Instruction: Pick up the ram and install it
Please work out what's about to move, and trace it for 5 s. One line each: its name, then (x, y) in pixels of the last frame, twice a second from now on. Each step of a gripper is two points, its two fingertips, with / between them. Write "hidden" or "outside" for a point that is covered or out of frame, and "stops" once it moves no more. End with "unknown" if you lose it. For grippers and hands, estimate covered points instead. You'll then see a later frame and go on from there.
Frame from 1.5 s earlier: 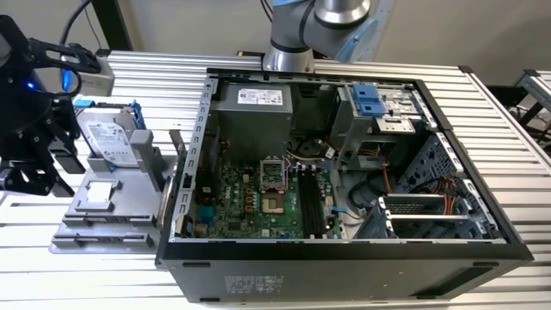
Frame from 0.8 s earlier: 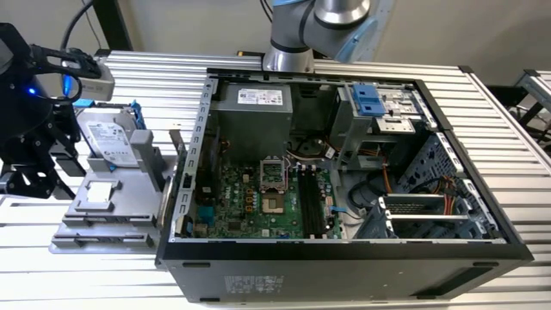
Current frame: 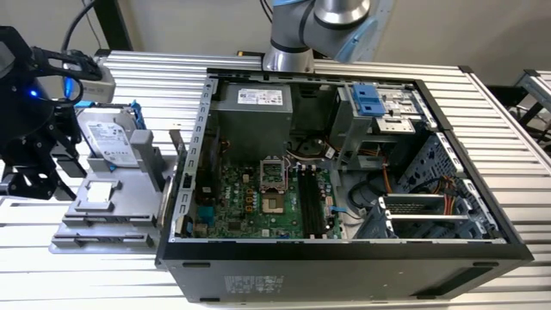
gripper: (82, 155)/(55, 211) (84, 158)/(57, 213) (85, 161)/(60, 216) (87, 164)/(62, 219) (89, 169)/(64, 224) (91, 175)/(66, 230) (92, 182)/(67, 237) (92, 188)/(67, 244) (94, 193)/(70, 249) (97, 196)/(74, 252) (99, 199)/(77, 255)

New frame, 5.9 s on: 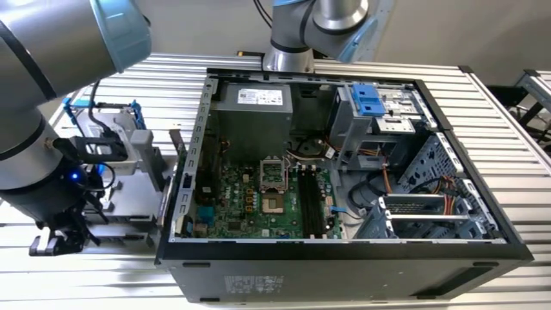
gripper: (103, 204)/(82, 258) (105, 207)/(85, 260) (107, 210)/(88, 263) (109, 212)/(90, 264) (110, 211)/(91, 263) (110, 210)/(91, 262) (110, 210)/(91, 261) (110, 210)/(91, 261) (110, 210)/(91, 262) (110, 210)/(91, 262) (104, 238)/(104, 238)

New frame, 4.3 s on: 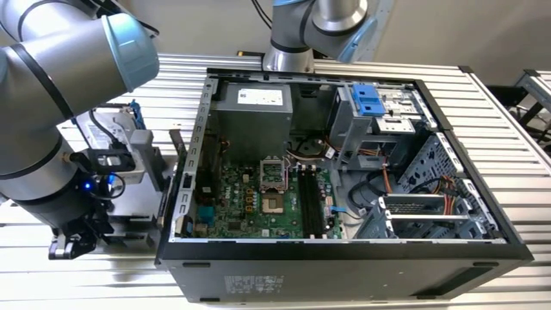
RAM stick: (102, 239) (102, 239) (102, 239) (102, 239) (99, 234) (95, 229) (92, 224) (87, 219) (80, 211) (73, 202) (66, 194)
gripper: (110, 210)/(91, 262) (105, 233)/(102, 242) (104, 238)/(104, 238) (104, 238)/(104, 238) (104, 237)/(104, 237) (99, 232)/(99, 232) (94, 225)/(94, 225) (88, 219)/(88, 219) (82, 211)/(82, 211) (75, 203)/(75, 203) (67, 194)/(67, 194)

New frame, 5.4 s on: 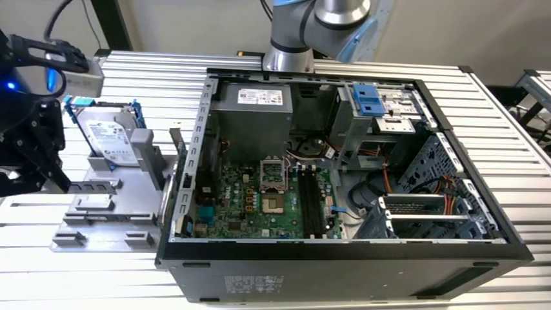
RAM stick: (60, 188) (50, 176) (39, 164) (28, 151) (19, 140) (16, 133) (34, 133) (51, 134) (69, 134) (88, 135) (108, 135)
gripper: (60, 185)/(60, 185) (51, 174)/(51, 174) (41, 162)/(41, 162) (29, 149)/(29, 149) (17, 134)/(17, 134) (18, 133)/(18, 133) (40, 133)/(40, 133) (60, 134)/(60, 134) (78, 135)/(78, 135) (99, 135)/(99, 135) (119, 135)/(119, 135)

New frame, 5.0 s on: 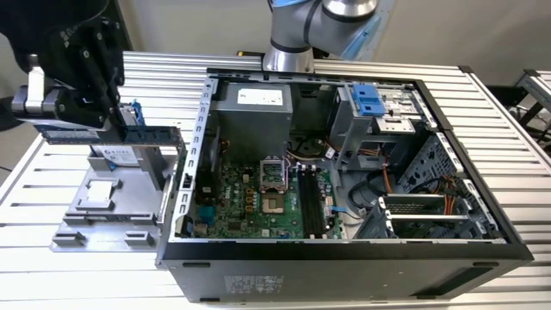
RAM stick: (108, 135) (119, 135) (134, 136) (148, 136) (160, 136) (173, 137) (190, 137) (210, 137) (225, 137) (240, 138) (253, 138)
gripper: (119, 135)/(119, 135) (137, 136)/(137, 136) (149, 136)/(149, 136) (160, 137)/(160, 137) (172, 137)/(172, 137) (184, 137)/(184, 137) (202, 138)/(202, 138) (221, 138)/(221, 138) (237, 139)/(237, 139) (252, 139)/(252, 139) (264, 139)/(264, 139)

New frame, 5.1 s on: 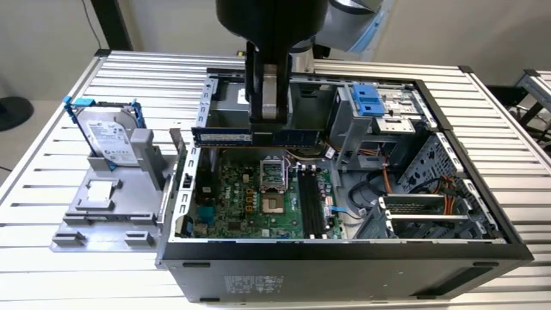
RAM stick: (256, 138) (275, 138) (295, 139) (315, 139) (334, 139) (351, 139) (358, 140) (361, 138) (358, 129) (355, 119) (352, 110)
gripper: (266, 139)/(266, 139) (280, 140)/(280, 140) (299, 140)/(299, 140) (319, 141)/(319, 141) (339, 142)/(339, 142) (357, 142)/(357, 142) (367, 142)/(367, 142) (367, 141)/(367, 141) (363, 129)/(363, 129) (358, 116)/(358, 116) (353, 106)/(353, 106)

